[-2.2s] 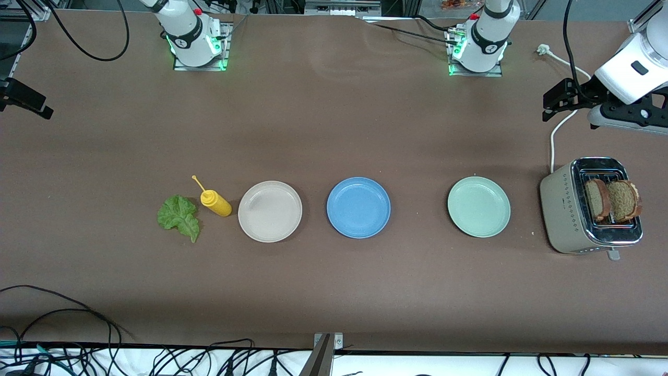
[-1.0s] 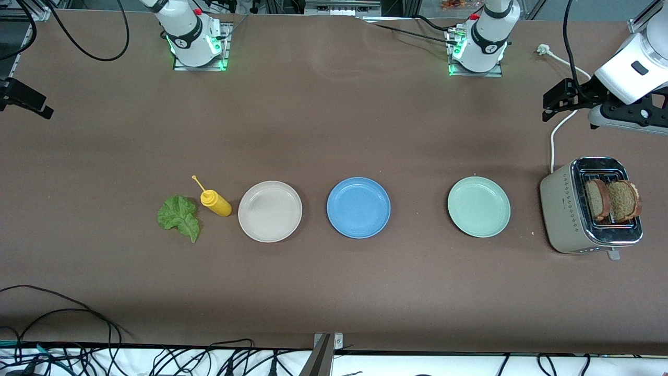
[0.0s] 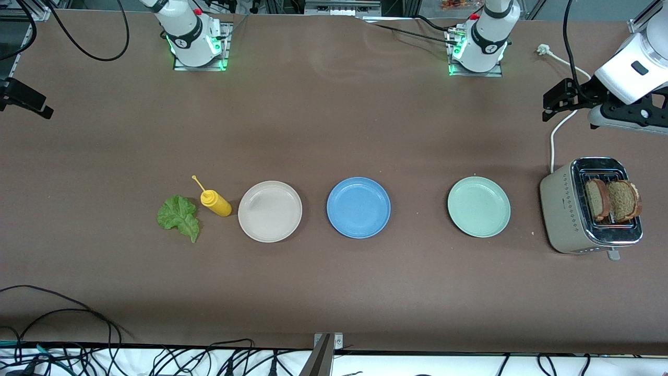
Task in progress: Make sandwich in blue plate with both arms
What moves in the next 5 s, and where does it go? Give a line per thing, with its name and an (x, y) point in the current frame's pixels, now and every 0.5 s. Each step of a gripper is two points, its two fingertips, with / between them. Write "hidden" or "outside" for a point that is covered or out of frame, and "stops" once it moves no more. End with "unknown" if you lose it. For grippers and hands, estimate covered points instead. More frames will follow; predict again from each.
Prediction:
bread slice: (598, 200) (598, 200) (598, 200) (598, 200) (598, 200) (598, 200) (598, 200) (598, 200) (599, 198) (600, 196) (577, 191)
robot's left gripper: (546, 117)/(590, 124) (546, 117)/(590, 124) (546, 117)/(590, 124) (545, 118)/(589, 125) (551, 132)/(592, 137) (585, 164)/(628, 167) (588, 198)/(628, 201) (581, 201)/(616, 205) (590, 200)/(604, 202) (598, 196)/(603, 197) (610, 184)/(614, 185)

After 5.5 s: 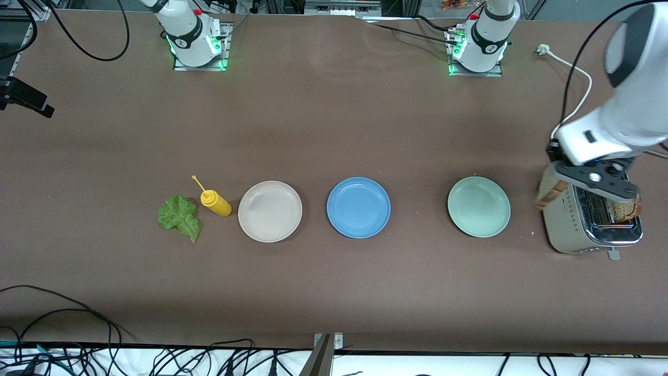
bread slice: (552, 186) (463, 175) (383, 170) (349, 177) (351, 186) (354, 196) (354, 203) (359, 207) stops
robot's left gripper: (562, 172)/(567, 174) (475, 166)/(478, 168) (390, 170)/(393, 172) (356, 178)/(358, 179) (357, 193)/(358, 194) (362, 197)/(363, 199) (358, 202)/(364, 206) (368, 208)/(386, 223) (408, 217)/(430, 238) (470, 198)/(499, 222) (517, 141)/(556, 165)
robot's right gripper: (6, 106)/(50, 113) (6, 105)/(50, 113) (6, 105)/(50, 113) (6, 105)/(50, 113) (6, 105)/(50, 113) (6, 105)/(50, 113) (6, 105)/(49, 113) (6, 105)/(50, 113) (9, 105)/(53, 113) (50, 129)/(90, 134) (91, 182)/(125, 185)

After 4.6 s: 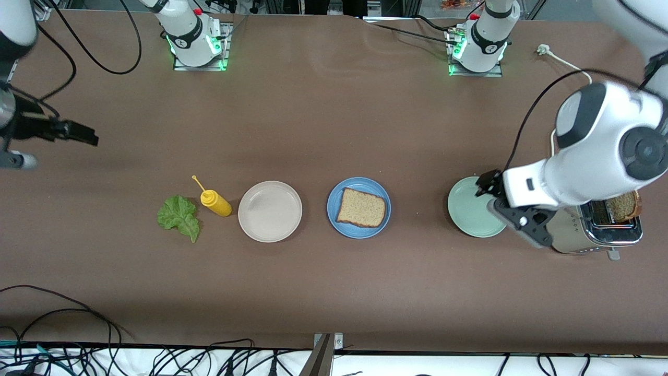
green lettuce leaf: (179, 217) (179, 217) (179, 217) (179, 217) (179, 216) (174, 208) (163, 192) (168, 178) (212, 170) (257, 169) (306, 178)
robot's left gripper: (477, 194)/(507, 218) (520, 137)/(559, 160) (519, 140)/(562, 153) (539, 139)/(585, 147) (536, 117)/(584, 123) (543, 116)/(587, 121) (540, 111)/(584, 116) stops
robot's right gripper: (54, 136)/(94, 140) (96, 188)/(130, 190) (139, 220)/(168, 222) (153, 226)/(180, 227) (164, 227)/(186, 227) (170, 225)/(174, 224) (151, 205)/(153, 205) (157, 185)/(159, 185) (204, 176)/(206, 176) (245, 175)/(247, 176) (297, 183)/(299, 183)

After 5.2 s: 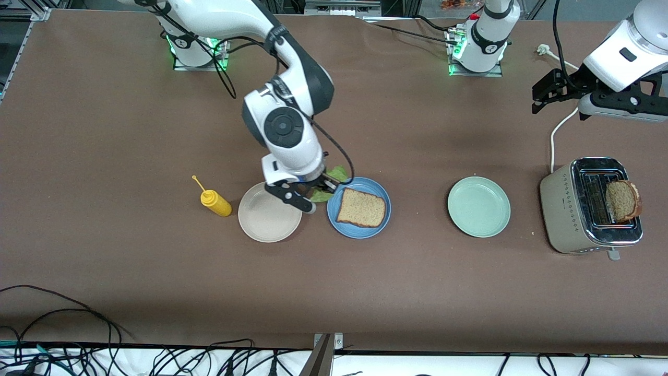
green lettuce leaf: (329, 184) (340, 188) (351, 193) (361, 198) (362, 202) stops
robot's right gripper: (319, 188)/(320, 189) (352, 200)/(353, 200) (358, 198)/(359, 199) (354, 201)/(355, 202) (344, 199)/(361, 209) (322, 202)/(350, 212) (269, 210)/(300, 212) (221, 201)/(252, 192) (159, 188)/(187, 169) (138, 189)/(153, 160) (139, 196)/(146, 165)

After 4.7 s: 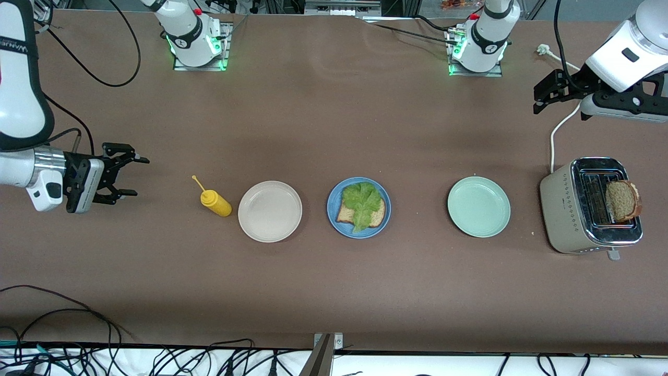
yellow mustard bottle: (215, 202) (215, 202) (215, 202) (215, 202) (215, 202) (217, 202) (220, 204) (219, 201) (218, 205) (218, 214) (229, 220)
robot's left gripper: (537, 110)/(581, 116) (537, 110)/(580, 116) (537, 110)/(580, 116) (537, 110)/(580, 116) (536, 109)/(580, 116) (532, 108)/(576, 115) (532, 109)/(576, 115) (533, 109)/(576, 115) (532, 108)/(576, 115) (530, 108)/(574, 115) (522, 106)/(566, 114)
robot's right gripper: (135, 192)/(147, 162) (142, 200)/(147, 170) (168, 209)/(170, 180) (186, 215)/(188, 186) (194, 222)/(196, 194) (208, 229)/(210, 200) (217, 229)/(219, 201) (224, 219)/(224, 194) (228, 211)/(228, 199) (220, 221)/(221, 209) (223, 219)/(225, 211)

